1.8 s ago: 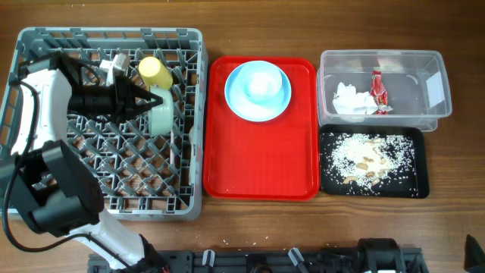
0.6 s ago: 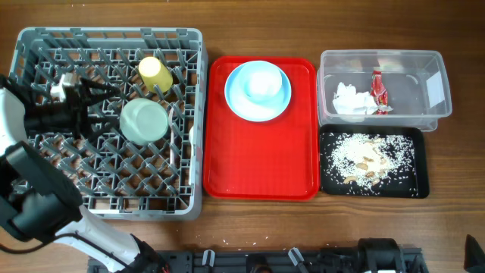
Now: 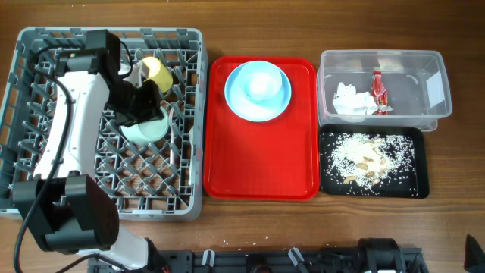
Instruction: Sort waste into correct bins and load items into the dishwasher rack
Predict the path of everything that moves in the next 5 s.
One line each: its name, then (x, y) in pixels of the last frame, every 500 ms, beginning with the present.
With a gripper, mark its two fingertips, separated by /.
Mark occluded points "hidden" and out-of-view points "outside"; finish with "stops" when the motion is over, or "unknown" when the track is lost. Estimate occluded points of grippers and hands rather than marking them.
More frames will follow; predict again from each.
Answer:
light blue bowl: (260, 83) (260, 83) (260, 83) (260, 83) (260, 83) (257, 83) (185, 135) (163, 172) (144, 171) (139, 175) (138, 180)
robot's left gripper: (163, 115)/(163, 115) (130, 114)/(130, 114) (156, 128)/(156, 128) (142, 90)/(146, 88) (278, 79)/(292, 82) (271, 91)/(271, 91) (193, 134)/(193, 134) (162, 151)/(162, 151) (107, 147)/(107, 121) (156, 160)/(156, 160) (116, 154)/(117, 152)

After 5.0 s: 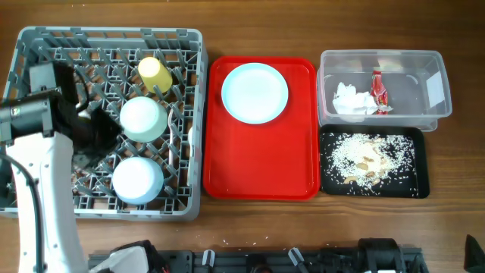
light blue plate: (255, 93) (255, 93) (255, 93) (257, 94) (259, 102) (256, 100) (249, 95) (248, 94) (238, 97) (184, 82) (181, 79)
robot's left gripper: (117, 145)/(119, 143) (258, 81)/(276, 81) (276, 100)/(286, 101) (271, 114)/(275, 114) (265, 112)/(265, 112) (268, 109)/(279, 111) (284, 117)/(293, 119) (282, 98)/(293, 101) (273, 108)/(273, 108) (201, 76)/(201, 76) (180, 57)/(180, 57)

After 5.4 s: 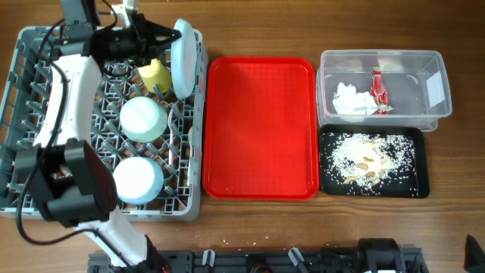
light blue plate: (183, 58) (182, 54) (191, 57) stops
robot's left gripper: (180, 35)/(180, 35) (180, 34)/(180, 34) (197, 32)/(197, 32) (168, 43)/(180, 25) (159, 68)/(187, 43) (157, 72)/(186, 47) stops
robot's right gripper: (470, 237)/(421, 257) (470, 237)/(421, 257) (470, 237)/(421, 257) (470, 237)/(421, 257) (470, 237)/(421, 257) (470, 237)/(421, 257) outside/(435, 248) (411, 130)/(418, 139) (341, 142)/(381, 139) (338, 145)/(382, 136) (338, 145)/(382, 136)

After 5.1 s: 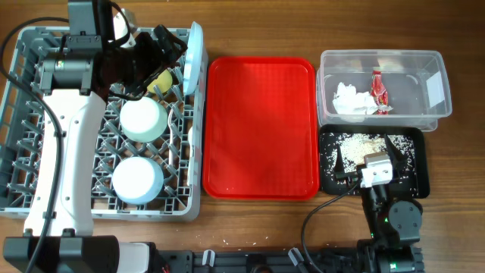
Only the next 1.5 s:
robot's left gripper: (157, 72)/(185, 47) (78, 188)/(117, 174) (103, 134)/(133, 132) (126, 145)/(165, 143)

